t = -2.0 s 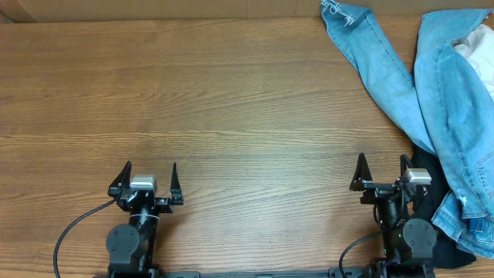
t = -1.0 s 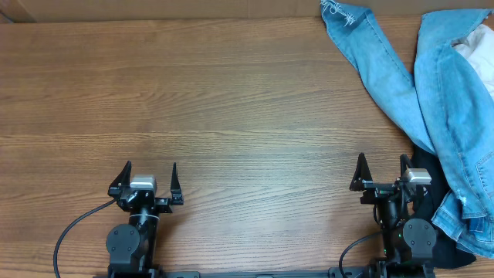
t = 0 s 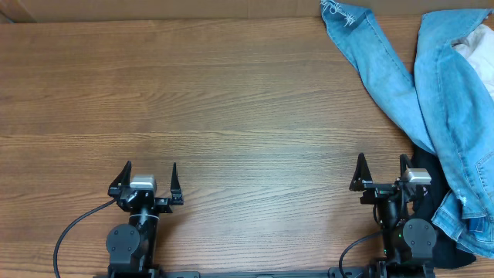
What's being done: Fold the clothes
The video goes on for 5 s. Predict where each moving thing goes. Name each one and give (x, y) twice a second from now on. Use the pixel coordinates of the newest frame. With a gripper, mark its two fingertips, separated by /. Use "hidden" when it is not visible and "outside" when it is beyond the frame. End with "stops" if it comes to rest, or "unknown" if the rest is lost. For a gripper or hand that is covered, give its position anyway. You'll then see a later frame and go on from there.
blue jeans: (436, 108) (436, 108) (436, 108) (436, 108) (436, 108) (436, 108) (436, 108) (436, 108) (436, 108) (432, 105) (342, 104)
robot's left gripper: (131, 163)/(173, 163) (125, 165)/(168, 163) (122, 155)/(168, 154) (130, 153)/(174, 152) (142, 155)/(181, 151) (142, 153)/(181, 149) (142, 153)/(181, 149) (142, 153)/(181, 149) (142, 153)/(181, 149) (141, 147)/(181, 144) (140, 141)/(180, 137)
robot's right gripper: (360, 155)/(400, 155) (370, 155)/(413, 158) (369, 146)/(413, 151) (400, 150)/(440, 172) (448, 178)/(476, 216) (477, 164)/outside (468, 178)/outside (467, 192)/outside (483, 202)/(484, 202) (444, 134)/(445, 134) (298, 89)/(298, 89)

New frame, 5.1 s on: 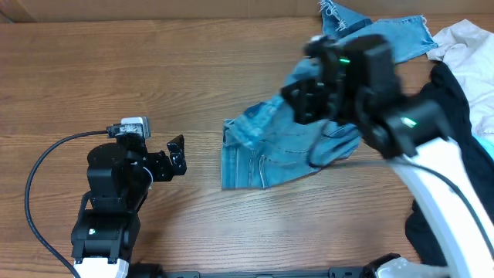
blue jeans: (324, 103) (324, 103) (324, 103) (324, 103) (295, 93) (201, 65) (188, 91) (188, 91) (189, 90) (199, 86) (209, 94)
robot's left gripper: (140, 140)/(180, 137) (157, 128)/(194, 130) (214, 119)/(251, 134) (229, 126)/(265, 141) (204, 90)/(205, 90) (77, 38)/(84, 38) (120, 99)/(121, 99) (105, 98)/(107, 98) (102, 97)/(104, 97) (70, 46)/(72, 46) (82, 120)/(84, 120)
robot's right gripper: (280, 94)/(280, 94) (270, 96)/(270, 95) (270, 97)/(271, 97) (271, 97)/(271, 97) (265, 92)/(301, 85) (342, 74)/(382, 82) (316, 110)/(350, 117) (288, 138)/(319, 140) (298, 147)/(299, 147) (374, 96)/(375, 96) (417, 106)/(417, 106)

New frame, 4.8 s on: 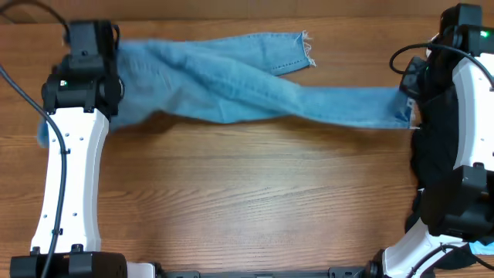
blue jeans: (205, 87) (215, 103) (220, 116) (218, 120) (218, 120) (221, 117) (245, 112) (260, 114) stops
robot's left gripper: (70, 90)/(72, 90) (60, 126)/(62, 125) (102, 149)/(104, 148) (114, 153)/(116, 153) (114, 149)/(116, 149) (114, 149)/(116, 148) (130, 137)/(132, 137) (83, 144)/(127, 140) (76, 93)/(105, 82) (142, 116)/(158, 113) (182, 161)/(185, 160)
robot's right gripper: (410, 96)/(410, 96) (441, 114)/(441, 114) (442, 112)/(452, 118) (345, 60)/(375, 64) (306, 62)/(332, 61) (311, 56)/(312, 56) (399, 46)/(399, 47) (431, 66)/(431, 66) (429, 73)/(429, 74) (428, 79)/(428, 79) (427, 81)/(427, 81)

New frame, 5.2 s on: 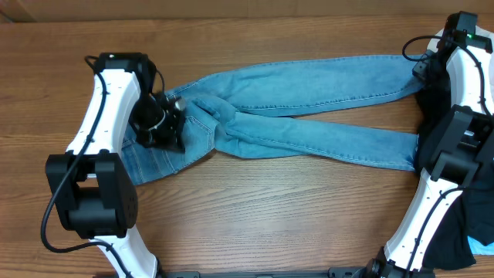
blue jeans: (258, 117) (258, 117) (259, 117) (260, 123) (259, 124) (259, 123) (258, 123) (256, 121) (239, 104) (222, 84) (227, 86)
robot's left gripper: (183, 151)/(183, 151) (120, 93)/(139, 87) (177, 150)/(188, 146) (211, 179)/(223, 179) (168, 121)/(191, 120) (116, 137)/(135, 127) (117, 132)/(135, 121) (128, 119)/(130, 118) (98, 72)/(98, 72) (68, 31)/(72, 29) (57, 59)/(90, 40)
robot's right gripper: (427, 81)/(427, 81) (426, 83)/(426, 84) (426, 84)/(426, 84) (426, 84)/(426, 85) (426, 85)/(426, 85) (426, 85)/(426, 85) (426, 85)/(426, 85) (426, 85)/(426, 86) (423, 79)/(423, 79) (415, 54)/(416, 55) (415, 56)/(436, 70)

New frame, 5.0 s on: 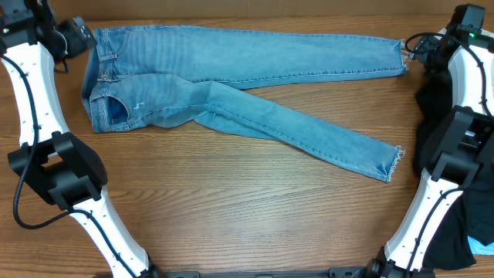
blue jeans: (227, 86) (227, 86) (227, 86) (213, 97) (202, 100) (202, 100) (202, 100) (202, 100) (204, 101) (213, 101) (225, 101)
robot's left gripper: (60, 64)/(92, 45) (83, 121)/(117, 103) (104, 134)/(117, 128) (85, 156)/(86, 155) (77, 158)/(78, 158) (77, 157)/(78, 157) (77, 157)/(78, 157) (77, 157)/(78, 157) (77, 157)/(78, 157) (80, 158)/(81, 157) (86, 157)/(87, 156)
robot's right gripper: (414, 57)/(436, 71) (412, 75)/(437, 90) (415, 79)/(440, 96) (416, 107)/(443, 124) (440, 83)/(471, 105) (407, 126)/(437, 148) (367, 161)/(389, 181) (358, 161)/(372, 171) (358, 172)/(358, 172) (424, 118)/(424, 118) (434, 113)/(434, 114)

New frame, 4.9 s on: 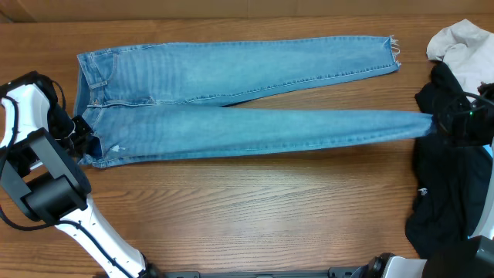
blue jeans: (226, 100) (222, 104) (219, 107) (217, 108) (217, 108) (217, 108) (218, 107) (216, 107) (215, 108) (212, 113) (211, 114)
robot's left gripper: (85, 157)/(86, 156) (85, 156)/(86, 155) (68, 165)/(86, 153) (52, 174)/(73, 160) (60, 176)/(82, 160) (74, 189)/(92, 173) (76, 176)/(87, 164) (74, 163)/(80, 155) (79, 160)/(79, 160) (81, 181)/(82, 181) (79, 182)/(80, 182)
robot's right gripper: (436, 123)/(436, 123) (416, 120)/(417, 121) (425, 147)/(437, 157) (424, 145)/(436, 156) (420, 145)/(432, 156) (419, 144)/(431, 155) (419, 144)/(431, 155) (419, 144)/(431, 155) (414, 151)/(426, 162) (381, 159)/(393, 170) (388, 159)/(388, 160)

